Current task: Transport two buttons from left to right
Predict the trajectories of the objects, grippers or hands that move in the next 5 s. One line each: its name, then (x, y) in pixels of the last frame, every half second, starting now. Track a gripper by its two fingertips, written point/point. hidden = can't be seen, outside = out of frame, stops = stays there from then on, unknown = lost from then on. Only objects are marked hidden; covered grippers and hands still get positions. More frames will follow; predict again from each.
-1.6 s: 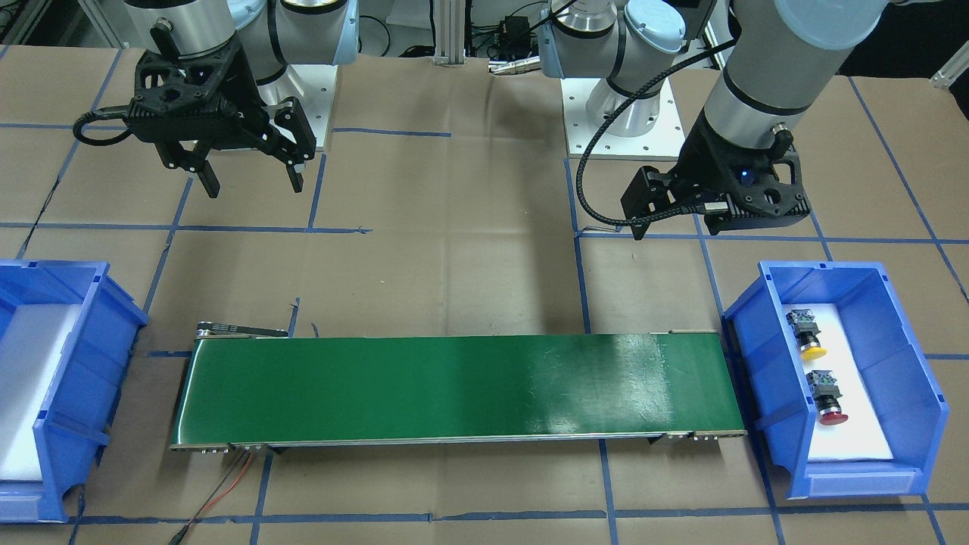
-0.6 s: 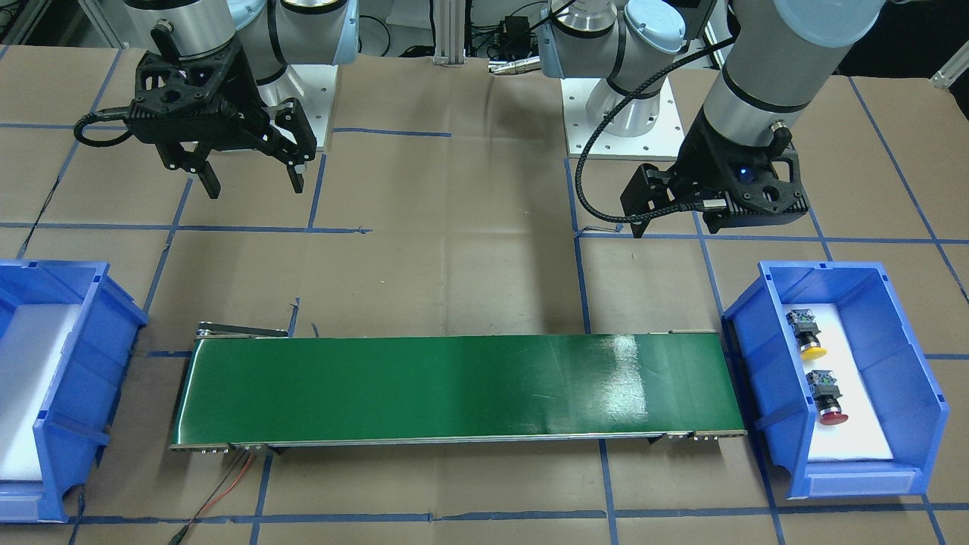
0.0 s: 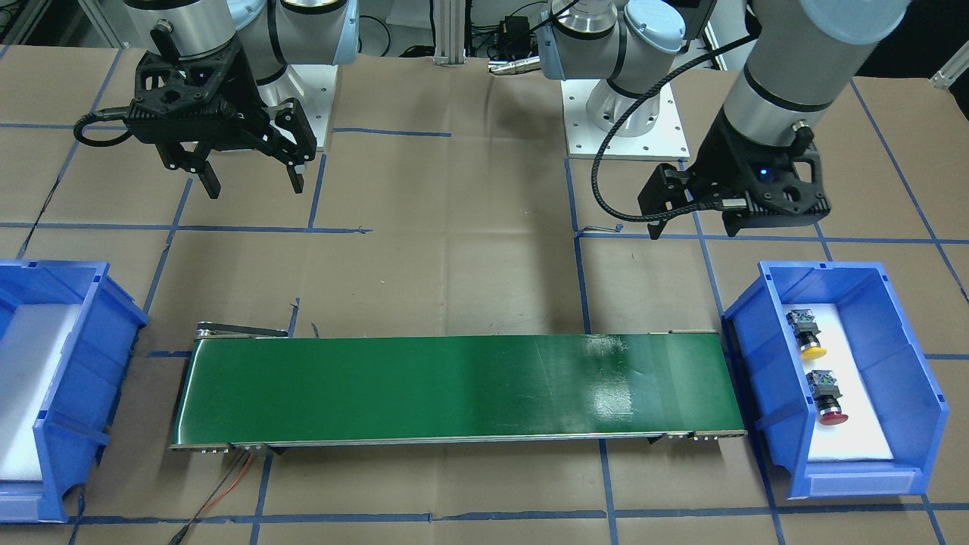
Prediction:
yellow push button: (807, 333) (807, 333) (807, 333) (807, 333) (807, 333) (807, 333) (807, 333) (808, 333) (810, 333) (840, 331) (862, 332)
robot's left gripper: (728, 233)/(659, 236) (832, 238)/(766, 243) (919, 244)/(861, 248) (905, 269)/(850, 272) (875, 295)/(822, 296) (856, 313)/(805, 313) (834, 317)/(785, 318) (828, 325)/(780, 326) (819, 331)/(789, 332) (832, 336)/(809, 337) (883, 330)/(857, 330)

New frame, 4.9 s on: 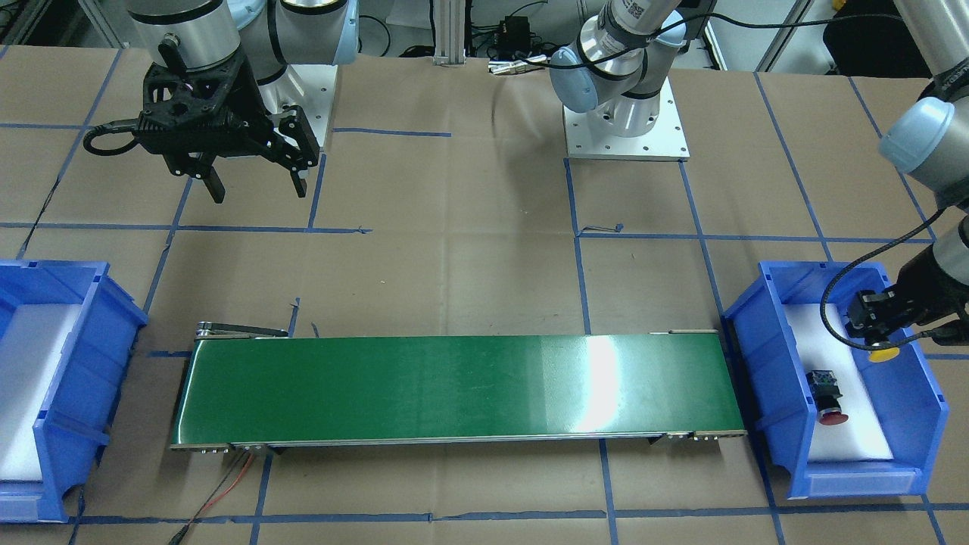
yellow push button: (875, 329) (810, 344) (746, 359) (682, 374) (661, 377) (639, 379) (618, 382) (602, 383) (587, 383) (573, 383) (559, 383)
robot's left gripper: (875, 332)/(849, 332) (891, 338)/(861, 336) (797, 359)/(766, 356) (692, 375)/(663, 374) (653, 385)/(627, 385) (648, 377)/(618, 377) (686, 370)/(626, 372) (726, 340)/(657, 341) (825, 338)/(755, 340) (913, 331)/(847, 334) (931, 337)/(868, 338)

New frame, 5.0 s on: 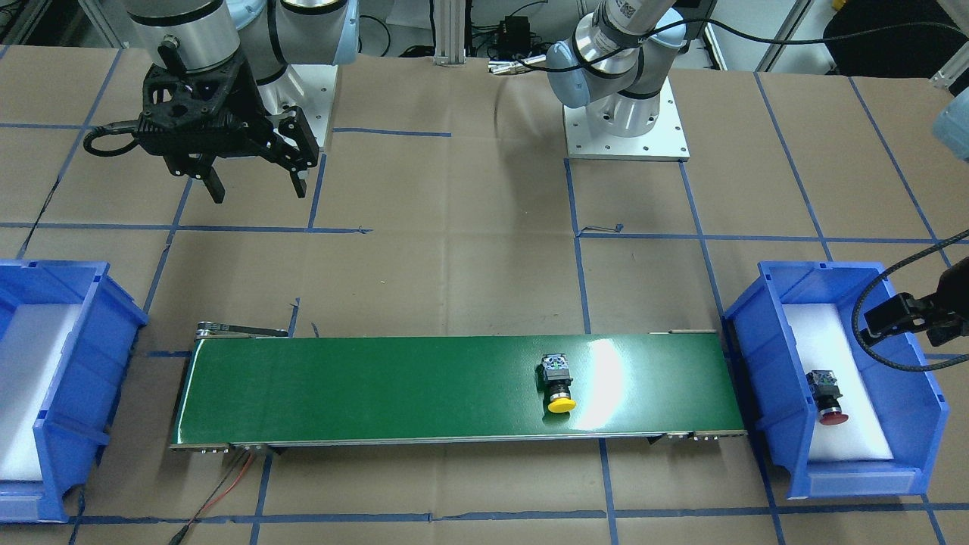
yellow push button: (557, 383) (543, 384) (529, 384) (514, 385) (499, 385) (484, 385) (469, 385) (454, 386) (439, 386) (425, 386) (409, 386)
red push button: (827, 397) (827, 397) (827, 397) (827, 397) (839, 395) (852, 394) (836, 381) (820, 369) (803, 356) (717, 363) (695, 371)
robot's left gripper: (929, 340)/(867, 341) (900, 370)/(843, 370) (869, 387)/(815, 387) (860, 395)/(807, 395) (850, 401)/(811, 402) (858, 401)/(834, 402) (903, 373)/(876, 374) (900, 360)/(871, 359) (814, 368)/(784, 366) (726, 368)/(698, 366) (700, 378)/(673, 377)
robot's right gripper: (300, 195)/(226, 200) (301, 196)/(226, 200) (301, 196)/(226, 200) (301, 196)/(226, 201) (301, 196)/(226, 201) (301, 196)/(226, 200) (301, 196)/(227, 200) (304, 201)/(231, 205) (306, 242)/(233, 247) (310, 273)/(240, 278) (303, 295)/(233, 299)

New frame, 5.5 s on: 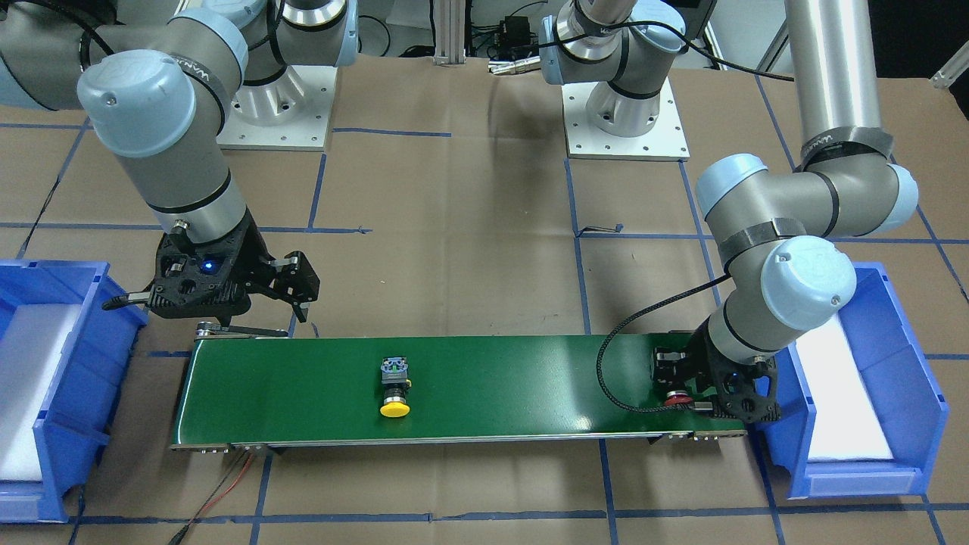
yellow push button: (394, 386) (378, 387) (363, 387) (348, 388) (334, 388) (321, 388) (311, 388) (301, 389) (290, 389) hidden hidden
red push button: (674, 380) (659, 380) (645, 380) (631, 380) (618, 381) (605, 381) (592, 381) (579, 382) (567, 383) (554, 383) (541, 383)
robot's left gripper: (697, 385)/(664, 383) (735, 378)/(672, 375) (756, 317)/(687, 314) (728, 260)/(657, 256) (710, 245)/(638, 241) (707, 244)/(636, 239) (707, 240)/(636, 236) (706, 237)/(635, 233) (698, 230)/(629, 226) (701, 236)/(631, 231) (702, 239)/(632, 235)
robot's right gripper: (301, 317)/(231, 320) (303, 320)/(234, 324) (306, 325)/(238, 329) (309, 344)/(243, 347) (313, 364)/(247, 366) (316, 379)/(252, 381) (320, 385)/(258, 386) (322, 386)/(261, 387) (317, 388)/(264, 389) (285, 380)/(257, 380) (154, 348)/(121, 349)

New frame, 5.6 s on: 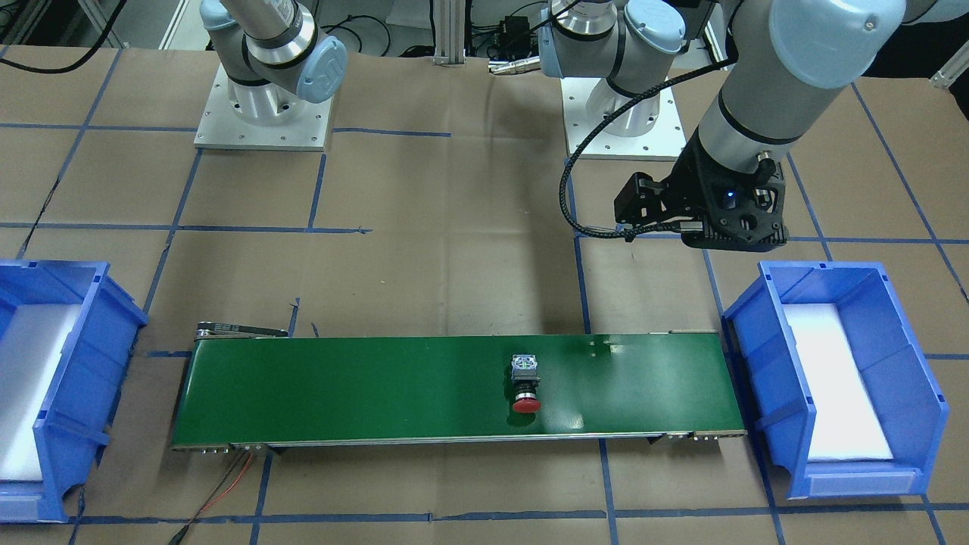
red push button: (524, 383) (512, 384) (499, 384) (487, 385) (476, 385) (465, 385) (453, 385) (441, 385) (429, 385) (416, 385) (402, 386)
robot's right gripper: outside (24, 335)/outside (67, 330)/(40, 336) (76, 331)/(49, 336) (86, 327)/(27, 338) (77, 327)/(17, 338) (22, 314)/outside (55, 277)/outside (181, 260)/(105, 256) (225, 258)/(149, 257) (226, 259)/(150, 258)

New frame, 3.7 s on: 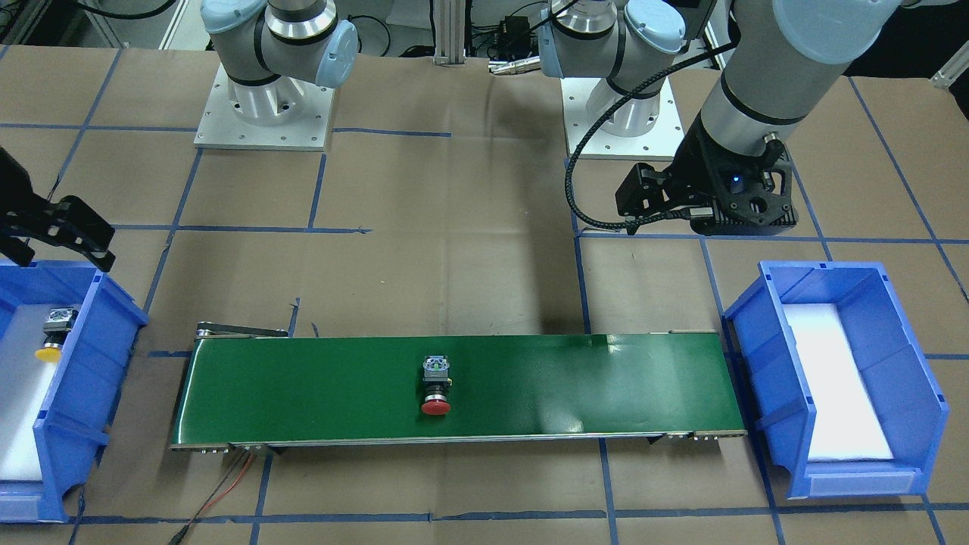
red push button: (436, 385) (423, 385) (410, 386) (397, 386) (384, 386) (369, 386) (354, 387) (340, 388) (326, 388) (313, 389) (290, 384)
robot's right gripper: (107, 266)/(31, 261) (213, 258)/(137, 257) (226, 259)/(150, 258) (226, 259)/(150, 259) (227, 260)/(151, 259) (228, 261)/(152, 260) (233, 271)/(160, 271) (253, 306)/(184, 304) (306, 340)/(239, 340) (324, 365)/(260, 364) (328, 381)/(270, 381)

